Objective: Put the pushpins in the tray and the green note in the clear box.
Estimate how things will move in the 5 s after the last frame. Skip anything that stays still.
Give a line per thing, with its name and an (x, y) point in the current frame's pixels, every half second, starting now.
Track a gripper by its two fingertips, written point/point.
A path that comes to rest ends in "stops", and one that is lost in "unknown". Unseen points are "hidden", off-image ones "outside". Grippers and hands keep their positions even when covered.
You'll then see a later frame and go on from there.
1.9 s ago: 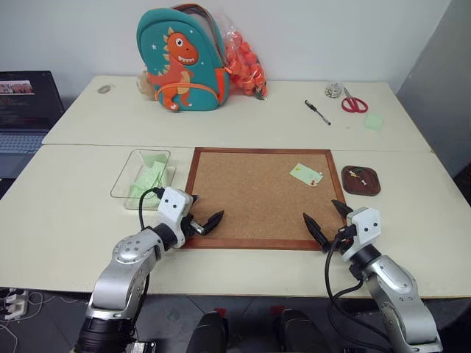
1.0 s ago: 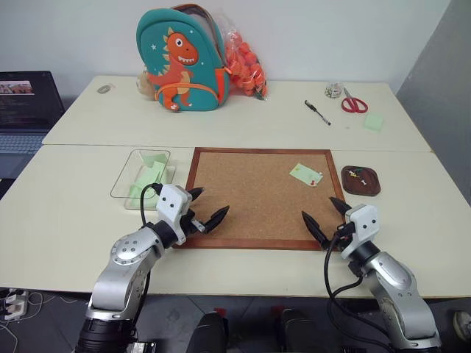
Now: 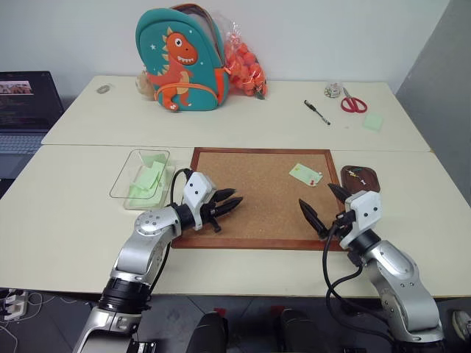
left gripper: (235, 190)/(244, 198) (243, 198)/(248, 203) (251, 206)/(252, 208) (252, 207)/(253, 210) (252, 209)/(253, 211) (252, 210)/(253, 212) (251, 210)/(253, 213) (251, 211)/(253, 213) stops
right gripper: (299, 199)/(327, 184) (293, 185)/(321, 171) (287, 171)/(314, 159) (286, 174)/(309, 162) (285, 170)/(306, 160) (295, 168)/(300, 167) (296, 163)/(300, 162) (297, 158)/(300, 157) (309, 152)/(312, 150) (351, 170)/(354, 168) (363, 177)/(366, 175)

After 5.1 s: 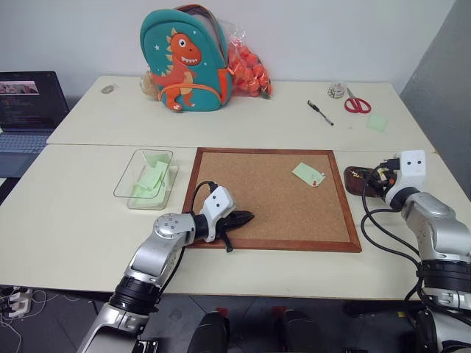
right gripper: (364, 177)/(367, 176) (357, 182)/(378, 172) (350, 188)/(375, 174) (328, 176)/(354, 168) (313, 169)/(338, 164) (313, 172)/(332, 167) (316, 171)/(328, 168) (318, 171)/(324, 169) (324, 171)/(327, 169) (335, 173)/(338, 171) (346, 175)/(349, 174)

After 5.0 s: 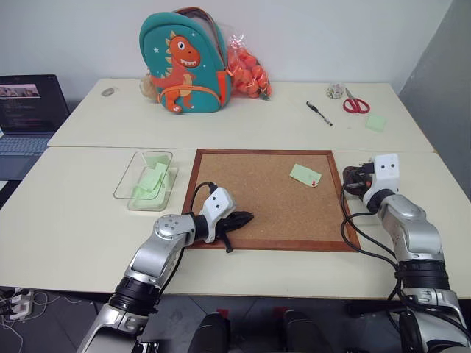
green note: (305, 175) (305, 175) (305, 176) (305, 176) (305, 176) (305, 176) (308, 175) (307, 169) (303, 164) (293, 169) (288, 169)
left gripper: (252, 215)/(254, 217) (252, 215)/(254, 217) (252, 215)/(254, 217) (252, 215)/(254, 217) (252, 215)/(254, 217) (252, 215)/(254, 217) (252, 215)/(254, 217) (252, 215)/(254, 217) (242, 206)/(246, 212) (227, 185)/(237, 196) (228, 165)/(248, 172)
right gripper: (346, 175)/(349, 174) (352, 182)/(356, 179) (354, 180)/(372, 171) (312, 181)/(340, 172) (296, 185)/(324, 176) (304, 182)/(318, 177) (310, 181)/(313, 179) (311, 171)/(313, 169) (307, 165)/(309, 163) (297, 170)/(299, 168) (293, 170)/(294, 168)

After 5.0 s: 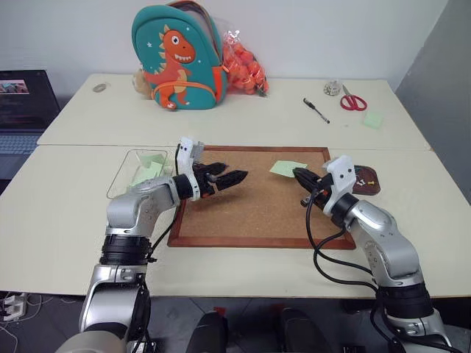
green note: (288, 169) (282, 169) (278, 171) (278, 171) (277, 174) (275, 177) (272, 177) (275, 171) (268, 167) (163, 136) (140, 154)
left gripper: (228, 165)/(248, 172) (266, 165)/(269, 168) (273, 160)/(274, 163) (270, 166)/(272, 167) (269, 169)/(271, 171) (268, 171)/(269, 172) (266, 171)/(267, 172) (268, 165)/(269, 167) (261, 161)/(262, 163) (160, 132)/(162, 134) (131, 148)/(143, 149)
right gripper: (293, 170)/(294, 168) (287, 169)/(288, 168) (284, 171)/(286, 170) (284, 174)/(285, 173) (278, 179)/(280, 177) (286, 169)/(287, 168) (312, 154)/(314, 153) (355, 171)/(358, 170) (347, 174)/(366, 166) (297, 163)/(318, 151) (290, 165)/(309, 152)

